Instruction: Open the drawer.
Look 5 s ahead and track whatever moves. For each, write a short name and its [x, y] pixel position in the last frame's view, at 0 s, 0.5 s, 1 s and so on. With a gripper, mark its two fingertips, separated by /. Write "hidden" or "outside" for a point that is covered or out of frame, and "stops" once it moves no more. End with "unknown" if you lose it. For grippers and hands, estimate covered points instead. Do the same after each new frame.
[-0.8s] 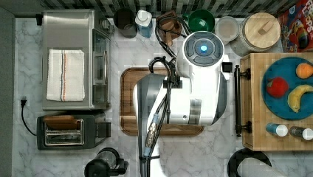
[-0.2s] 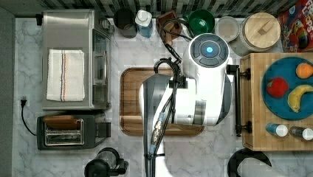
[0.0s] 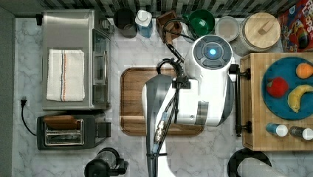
gripper: [202, 88]/[184, 70] [216, 85]/[193, 75] [234, 91]/[211, 86] [253, 101]/[231, 96] [258, 93]/[236, 90] [252, 89]/[230, 86] [254, 90]/[232, 87] [250, 92]/[229, 90] [243, 102]/[223, 100] [243, 103]/[223, 99] [244, 96]/[224, 90]

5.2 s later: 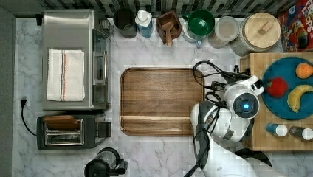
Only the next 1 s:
wooden drawer with black handle: [279, 102] [264, 102] [244, 102]
gripper: [240, 90]/[221, 85] [224, 88]/[205, 83] [203, 85]/[183, 81]

